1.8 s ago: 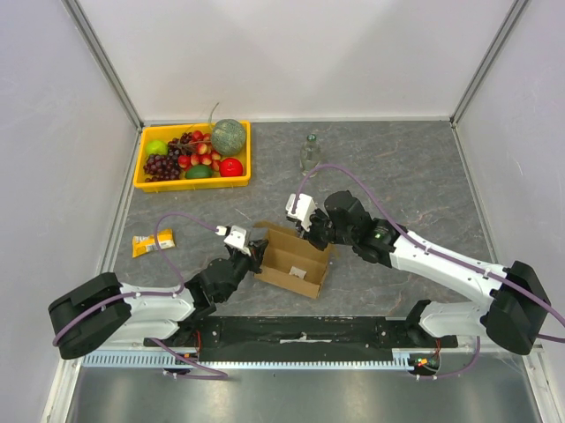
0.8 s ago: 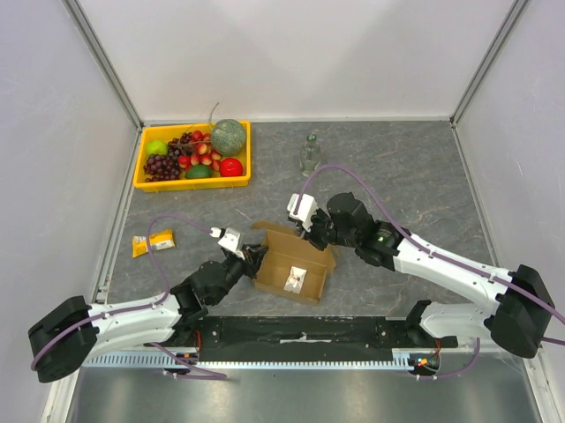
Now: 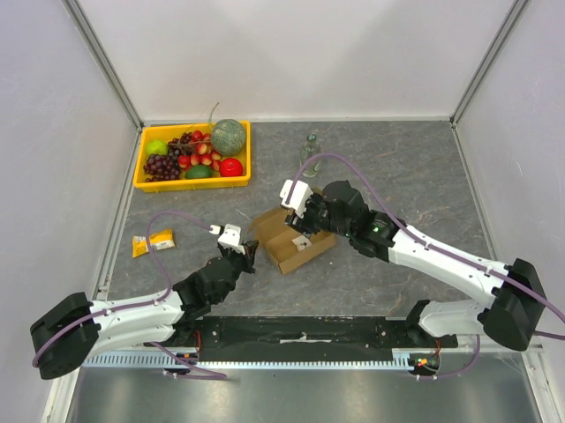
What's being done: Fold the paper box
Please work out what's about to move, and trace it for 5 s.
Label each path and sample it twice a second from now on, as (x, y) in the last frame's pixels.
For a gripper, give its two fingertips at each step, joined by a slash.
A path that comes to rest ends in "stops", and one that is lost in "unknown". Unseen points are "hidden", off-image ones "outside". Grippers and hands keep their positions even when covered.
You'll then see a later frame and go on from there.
brown cardboard box: (293, 235) (290, 234) (289, 229) (288, 227) (288, 226) (286, 226) (289, 218) (290, 216) (292, 218) stops
small white packet: (302, 243) (297, 247) (295, 242) (294, 241) (294, 240) (293, 240) (295, 231) stops
robot's left gripper: (257, 240)/(257, 240) (254, 234)/(254, 234) (253, 224)/(253, 224) (254, 222)/(254, 222) (252, 220)/(252, 220) (252, 220)/(252, 220) (259, 208)/(259, 208) (261, 206)/(261, 206) (264, 207)/(264, 207) (263, 210)/(263, 210) (263, 213)/(263, 213)
robot's right gripper: (288, 218)/(295, 202) (320, 198)/(335, 186) (318, 210)/(331, 199) (314, 209)/(321, 202) (317, 208)/(321, 204) (318, 209)/(318, 209) (320, 200)/(320, 200) (320, 202)/(320, 202) (322, 204)/(322, 204) stops

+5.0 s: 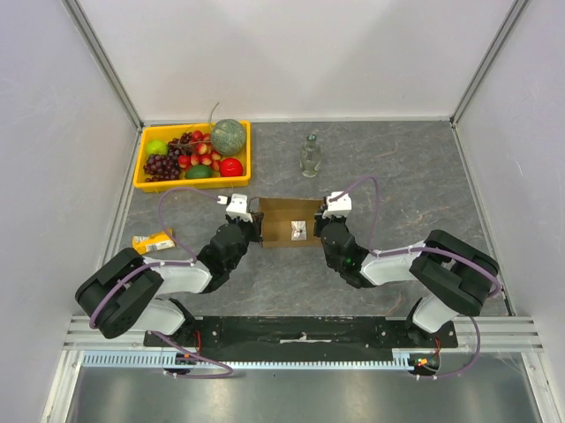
brown cardboard box: (290, 222) (291, 228) (289, 233) (289, 237) (290, 238) stops
small white packet: (298, 230) (299, 234) (299, 239) (299, 242) (299, 243) (299, 243) hidden (296, 248) stops
robot's left gripper: (263, 213)/(263, 213) (264, 220)/(264, 220) (261, 226)/(261, 226) (261, 228)/(261, 228) (261, 228)/(261, 228) (261, 228)/(261, 228) (262, 228)/(262, 228) (262, 228)/(262, 228) (258, 234)/(262, 236) (250, 233)/(268, 239) (261, 247)/(264, 250)
robot's right gripper: (319, 207)/(319, 207) (321, 214)/(321, 214) (315, 222)/(320, 220) (309, 229)/(327, 220) (307, 236)/(322, 221) (294, 240)/(303, 220) (294, 233)/(298, 218) (294, 226)/(295, 224) (294, 228)/(294, 228) (295, 235)/(295, 235) (295, 235)/(295, 235)

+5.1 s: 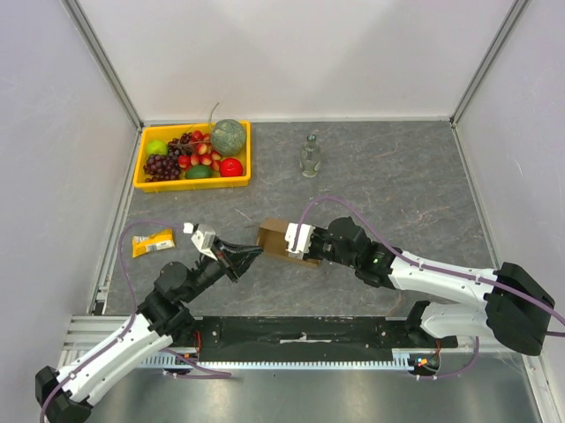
robot's left gripper: (261, 247)/(262, 247) (276, 199)/(276, 199) (278, 214)/(278, 214) (272, 235)/(272, 235) (272, 236)/(272, 236) (272, 241)/(272, 241) (273, 242)/(273, 242) (269, 238)/(270, 238) (248, 235)/(262, 238) (237, 232)/(237, 232) (258, 236)/(258, 236)
robot's right gripper: (295, 236)/(295, 236) (296, 241)/(296, 241) (295, 251)/(298, 237) (291, 252)/(296, 233) (295, 233)/(304, 222) (301, 238)/(303, 236) (305, 245)/(307, 244) (312, 233)/(314, 232) (321, 245)/(338, 238) (344, 247)/(344, 247) (331, 246)/(331, 246)

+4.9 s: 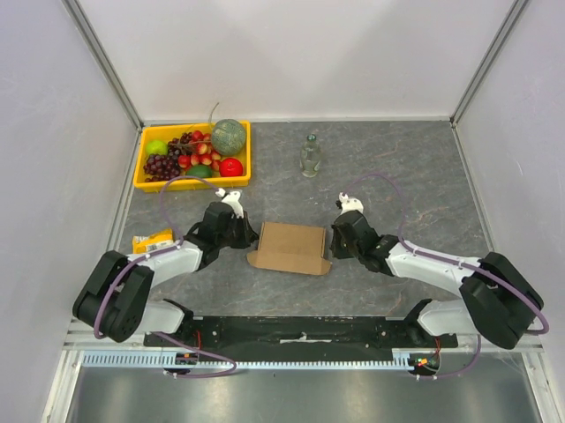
robot's left gripper: (257, 236)/(257, 236) (259, 237)/(259, 237) (248, 231)/(250, 231) (222, 227)/(237, 224) (220, 234)/(240, 230) (242, 252)/(260, 254) (248, 257)/(267, 260) (250, 255)/(269, 257) (254, 257)/(272, 260) (248, 255)/(268, 257) (243, 249)/(265, 250)
robot's right gripper: (332, 246)/(332, 246) (325, 242)/(325, 242) (332, 232)/(339, 231) (351, 222)/(376, 222) (333, 215)/(361, 212) (324, 248)/(347, 243) (316, 251)/(338, 247) (313, 257)/(332, 254) (310, 258)/(329, 255) stops

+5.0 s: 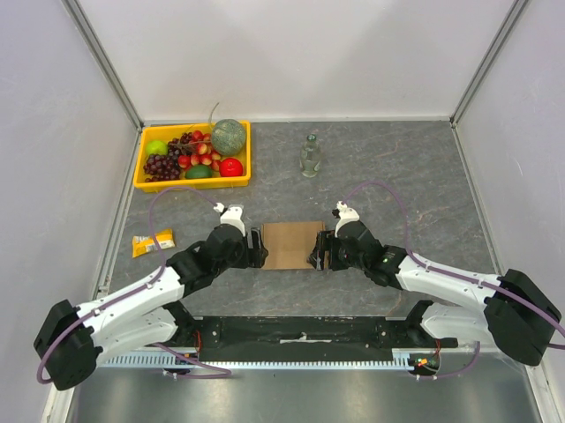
robot's left gripper: (244, 250)/(266, 251) (255, 253)/(274, 255) (261, 256)/(278, 257) stops
robot's right gripper: (309, 259)/(328, 256) (309, 259)/(328, 256) (309, 259)/(328, 257) (310, 259)/(328, 257) (312, 260)/(326, 258) (314, 261)/(326, 260) (314, 262)/(326, 260) (319, 242)/(337, 239) (321, 245)/(337, 242) (317, 261)/(334, 258) (313, 258)/(329, 256)

